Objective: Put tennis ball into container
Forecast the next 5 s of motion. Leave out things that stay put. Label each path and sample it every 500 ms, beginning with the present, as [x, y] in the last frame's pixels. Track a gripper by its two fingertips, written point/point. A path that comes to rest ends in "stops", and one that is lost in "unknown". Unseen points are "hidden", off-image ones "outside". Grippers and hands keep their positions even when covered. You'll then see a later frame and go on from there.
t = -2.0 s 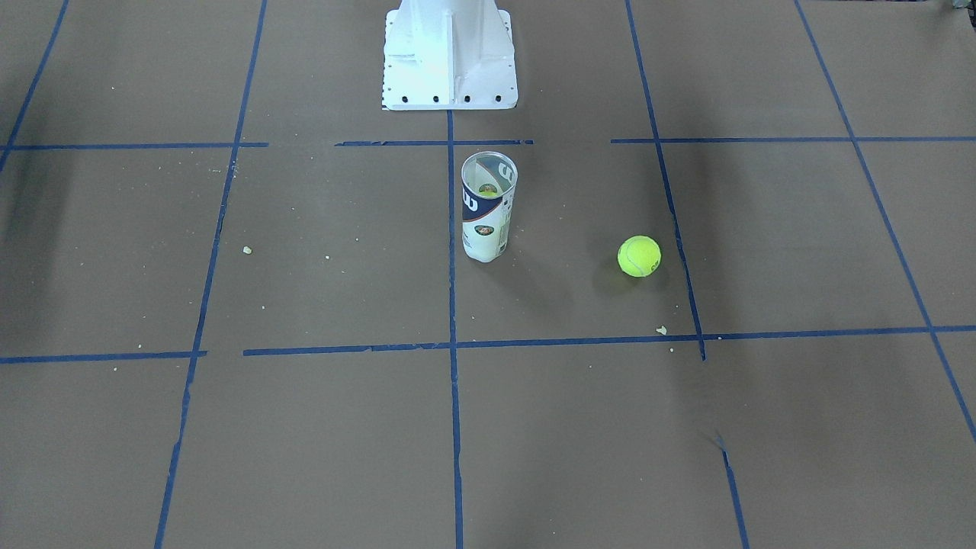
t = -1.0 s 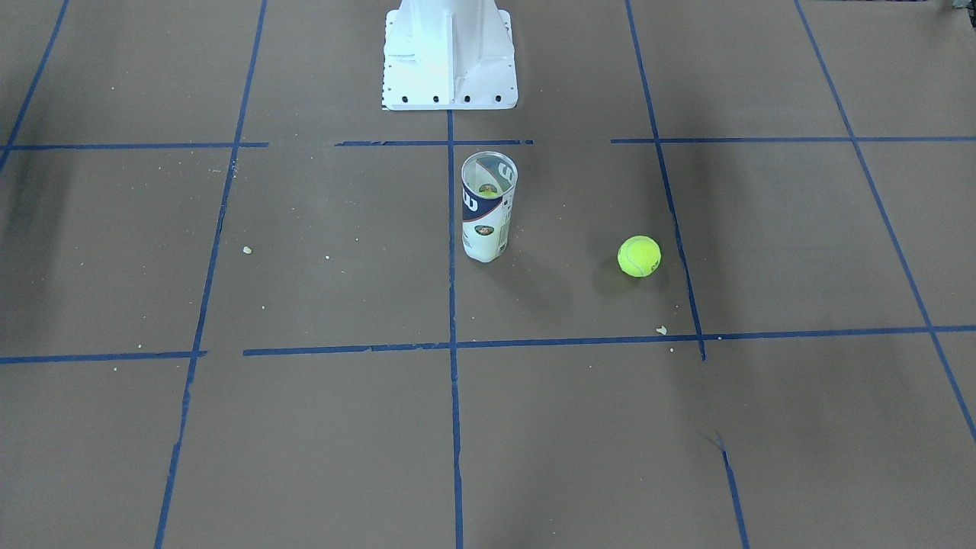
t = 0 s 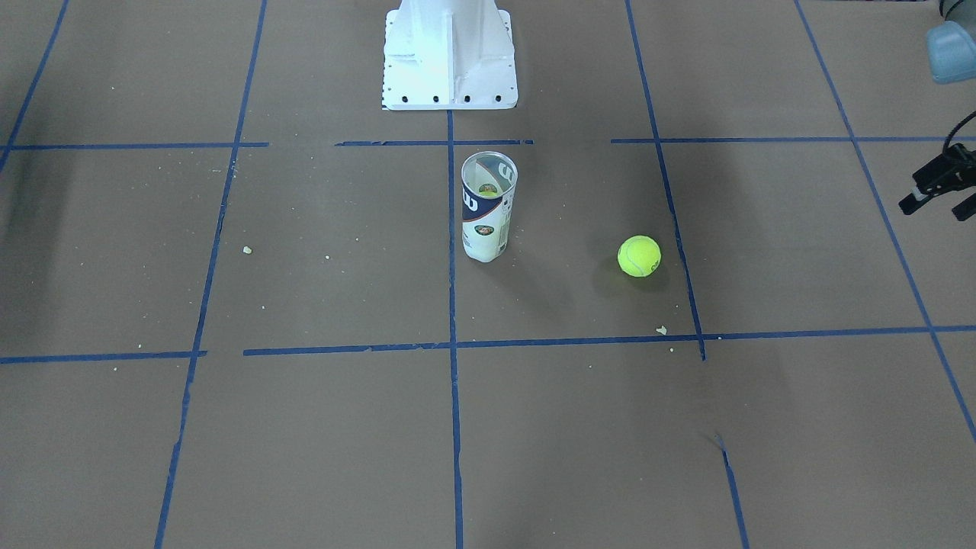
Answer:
yellow tennis ball: [639, 256] [639, 256] [639, 256] [639, 256] [640, 256] [640, 256] [603, 224] [547, 175] [512, 151] [503, 157] [495, 163]
robot's left gripper: [961, 216]/[911, 210] [804, 225]/[762, 231] [692, 233]/[650, 252] [667, 238]/[627, 260] [664, 245]/[625, 268] [658, 251]/[620, 272] [636, 251]/[607, 266] [576, 192]/[546, 207] [505, 142]/[474, 157] [503, 157]/[473, 175] [504, 165]/[473, 183]

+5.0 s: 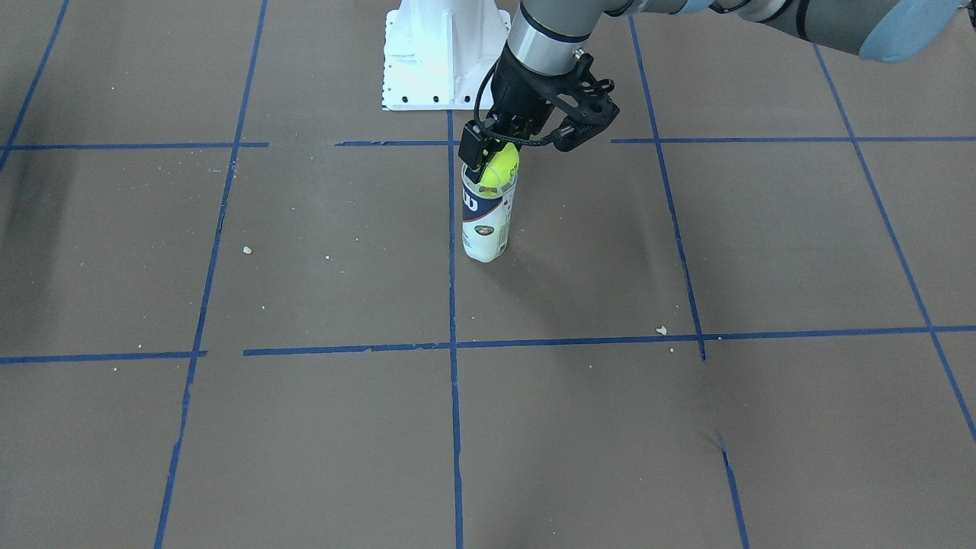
yellow tennis ball: [494, 163] [496, 164] [497, 165] [492, 177] [488, 185] stops
robot's left gripper: [504, 165]/[473, 182] [505, 165]/[474, 183] [508, 164]/[475, 183] [515, 158]/[471, 183] [581, 171]/[532, 188] [747, 214]/[692, 219] [957, 231]/[901, 225] outside outside outside outside

